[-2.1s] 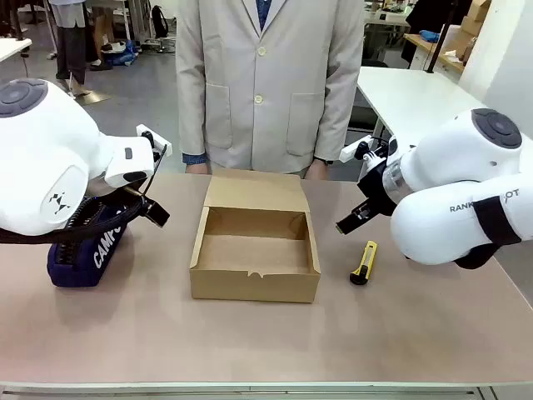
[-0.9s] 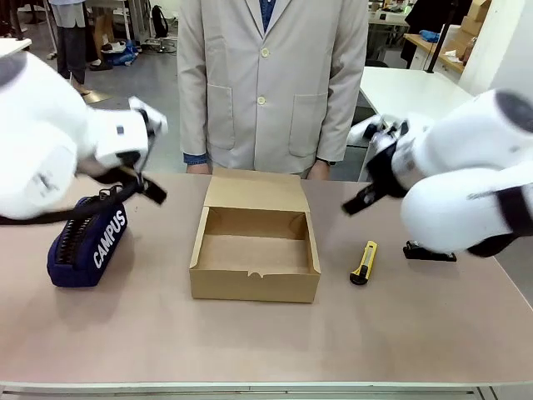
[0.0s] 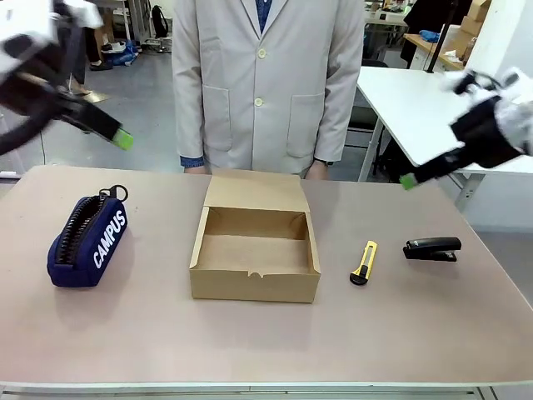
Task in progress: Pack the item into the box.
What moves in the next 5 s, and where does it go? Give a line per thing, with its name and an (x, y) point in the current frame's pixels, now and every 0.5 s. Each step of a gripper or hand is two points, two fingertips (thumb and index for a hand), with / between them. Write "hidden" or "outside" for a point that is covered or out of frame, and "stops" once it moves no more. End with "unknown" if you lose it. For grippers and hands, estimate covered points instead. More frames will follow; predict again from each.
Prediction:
hand on the right: (303, 186)/(309, 199) (303, 186)/(309, 199) (311, 169)/(309, 176) (353, 185)/(370, 199) (387, 198)/(419, 218) stops
robot's left gripper: (129, 142)/(95, 125) outside outside outside stops
robot's right gripper: (433, 171)/(403, 181) (520, 198)/(529, 175) (531, 193)/outside outside outside (476, 165)/(481, 146) (491, 181)/(491, 199) (505, 184)/(510, 214) (494, 198)/(501, 226) (458, 217)/(466, 243) (436, 228)/(447, 254)

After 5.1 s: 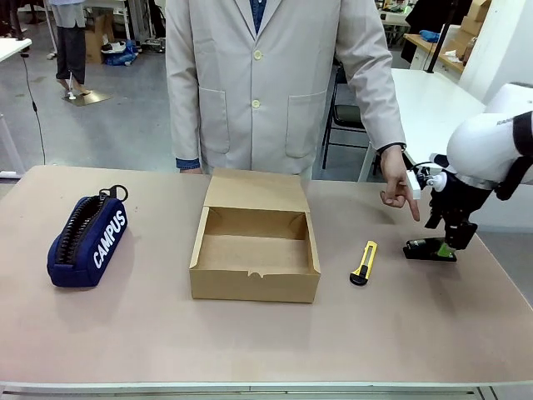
black stapler: (432, 248) (432, 248) (432, 248) (443, 246) (469, 242) (496, 237) (506, 223) (438, 192) (309, 189) (294, 206) (278, 223)
hand on the left: (205, 193)/(197, 206) (207, 193)/(200, 206) (209, 194)/(202, 207) (213, 194)/(206, 207) (220, 192)/(212, 206) (227, 191)/(219, 204) (212, 193)/(204, 206) outside outside outside outside
hand on the right: (388, 202)/(418, 221) (388, 202)/(417, 222) (389, 203)/(417, 223) (382, 199)/(406, 218) (366, 187)/(380, 206) (349, 176)/(355, 193) (306, 184)/(312, 197) (302, 184)/(307, 196) (303, 183)/(307, 195) outside outside
robot's right gripper: (432, 229)/(443, 255) (430, 234)/(440, 258) (432, 242)/(438, 256) (435, 248)/(439, 258) (438, 249)/(441, 257) (505, 233)/(509, 243) (530, 229)/(531, 239) (454, 179)/(455, 191) (308, 186)/(306, 199) (270, 213)/(268, 224) (268, 231)/(267, 241)

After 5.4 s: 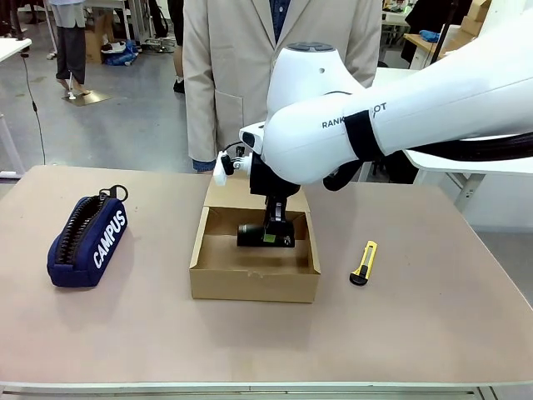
black stapler: (266, 236) (264, 246) (263, 256) stops
hand on the left: outside outside outside outside outside outside outside (237, 88)/(232, 110) (258, 146)/(234, 158) (251, 217)/(231, 238) (253, 214)/(231, 236)
hand on the right: outside outside (318, 185)/(323, 198) (317, 186)/(322, 198) (316, 186)/(321, 198) (316, 185)/(321, 198) (314, 184)/(319, 198) (337, 82)/(337, 122) (288, 149)/(321, 167) (266, 217)/(289, 242) (262, 212)/(283, 237)
robot's right gripper: (270, 216)/(268, 245) (269, 215)/(268, 241) (288, 200)/(281, 226) (445, 214)/(451, 206) outside outside stops

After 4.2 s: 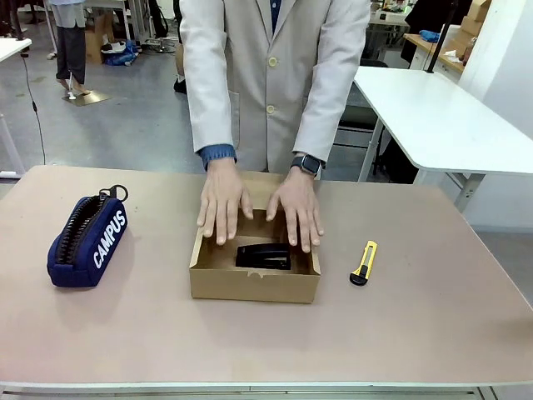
hand on the left: (251, 218)/(232, 238) (252, 216)/(231, 237) (253, 212)/(232, 234) (240, 181)/(226, 198) (208, 156)/(203, 161) (190, 171)/(185, 175) (187, 171)/(182, 176) (192, 173)/(186, 178) (195, 173)/(189, 180) stops
hand on the right: (269, 220)/(293, 245) (264, 215)/(287, 240) (262, 209)/(281, 234) (283, 183)/(296, 201) (322, 163)/(327, 168) (327, 176)/(332, 180) (328, 177)/(333, 182) (329, 177)/(334, 182) stops
robot's left gripper: outside outside (6, 174)/(14, 207) (135, 172)/(132, 201) (139, 174)/(135, 202) (210, 155)/(197, 182) (200, 159)/(187, 188) (200, 173)/(187, 202) (213, 179)/(202, 207) (223, 176)/(214, 204) (226, 184)/(221, 202)
robot's right gripper: outside outside outside (429, 215)/(444, 172) (412, 216)/(423, 172) (329, 186)/(328, 145) (315, 186)/(313, 146) (317, 196)/(311, 162) (301, 205)/(294, 173) (296, 206)/(292, 173) (293, 206)/(290, 183)

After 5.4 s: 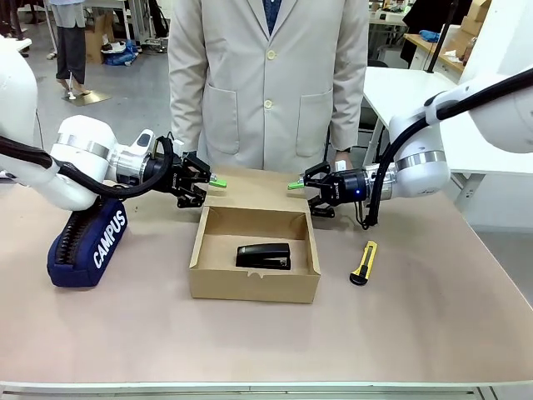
cardboard box with hinged lid: (255, 238) (255, 238) (256, 223) (257, 216) (257, 216) (257, 215) (258, 217) (258, 220) (258, 224) (258, 227) (260, 235)
robot's left gripper: (226, 186)/(223, 199) (226, 186)/(223, 199) (226, 175)/(223, 187) (225, 170)/(222, 182) (225, 171)/(222, 182) (225, 160)/(224, 166) (225, 167)/(225, 170) (221, 174)/(221, 173) (221, 174)/(221, 173) (220, 178)/(221, 173) (217, 187)/(219, 177)
robot's right gripper: (292, 204)/(289, 186) (290, 202)/(288, 188) (293, 191)/(291, 177) (295, 188)/(294, 174) (294, 190)/(293, 176) (295, 177)/(296, 168) (300, 171)/(301, 167) (303, 173)/(305, 173) (304, 174)/(305, 175) (303, 174)/(305, 180) (303, 183)/(305, 195)

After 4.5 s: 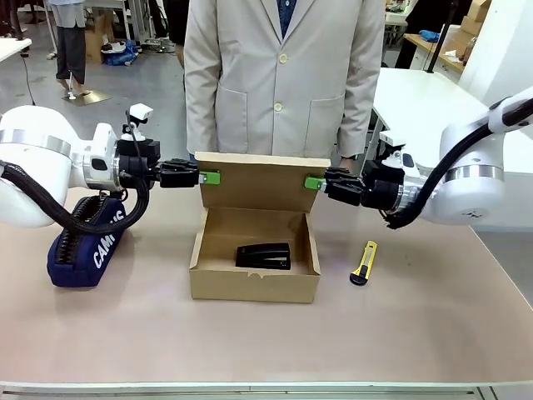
cardboard box with hinged lid: (258, 227) (260, 235) (261, 242) (262, 247) (262, 249) (263, 252) stops
hand on the left: outside outside outside (220, 189)/(214, 199) (223, 190)/(216, 200) (224, 191)/(217, 201) (222, 191)/(216, 201) (218, 191)/(211, 201) (207, 191)/(200, 201) outside outside
hand on the right: (337, 180)/(342, 188) (338, 182)/(343, 189) (339, 183)/(344, 191) (340, 185)/(344, 192) (341, 186)/(345, 193) (341, 186)/(346, 193) (339, 185)/(343, 194) (333, 184)/(338, 193) (322, 179)/(327, 188) (313, 177)/(318, 185) (308, 176)/(314, 181)
robot's left gripper: (220, 178)/(221, 173) (217, 187)/(219, 177) (214, 213)/(218, 200) (215, 214)/(218, 200) (209, 218)/(216, 193) (208, 221)/(216, 192) (168, 224)/(180, 188) (177, 201)/(181, 167) (213, 219)/(217, 189) (222, 245)/(228, 214) (215, 265)/(225, 233)
robot's right gripper: (303, 174)/(305, 180) (303, 183)/(305, 195) (308, 161)/(309, 174) (301, 188)/(303, 202) (301, 187)/(307, 214) (303, 192)/(309, 219) (332, 190)/(338, 219) (334, 182)/(338, 204) (306, 184)/(311, 203) (298, 209)/(305, 233) (296, 220)/(302, 246)

